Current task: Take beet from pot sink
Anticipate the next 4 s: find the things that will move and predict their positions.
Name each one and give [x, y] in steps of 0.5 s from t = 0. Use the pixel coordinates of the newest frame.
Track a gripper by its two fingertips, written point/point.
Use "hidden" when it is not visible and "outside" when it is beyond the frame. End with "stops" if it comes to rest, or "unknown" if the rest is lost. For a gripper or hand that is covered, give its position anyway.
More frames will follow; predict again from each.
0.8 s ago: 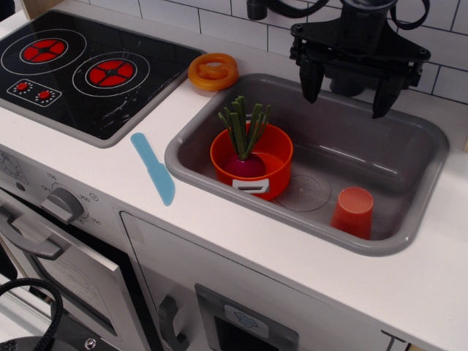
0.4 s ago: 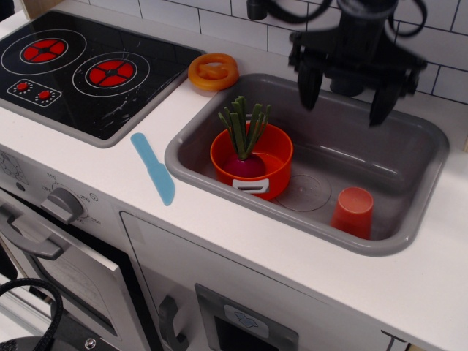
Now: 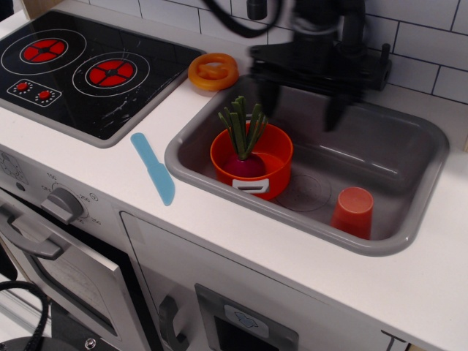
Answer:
purple toy beet with green stalks: [245, 146] [245, 146] [245, 146] [246, 146] [248, 140] [260, 101] [336, 128] [354, 145] [366, 162]
black robot gripper: [268, 116]/[330, 131] [259, 122]/[307, 133] [250, 128]/[284, 135] [241, 133]/[261, 138] [239, 125]/[254, 129] [251, 80]/[266, 82] [329, 108]/[344, 110] [353, 129]/[369, 132] [362, 135]/[392, 140]

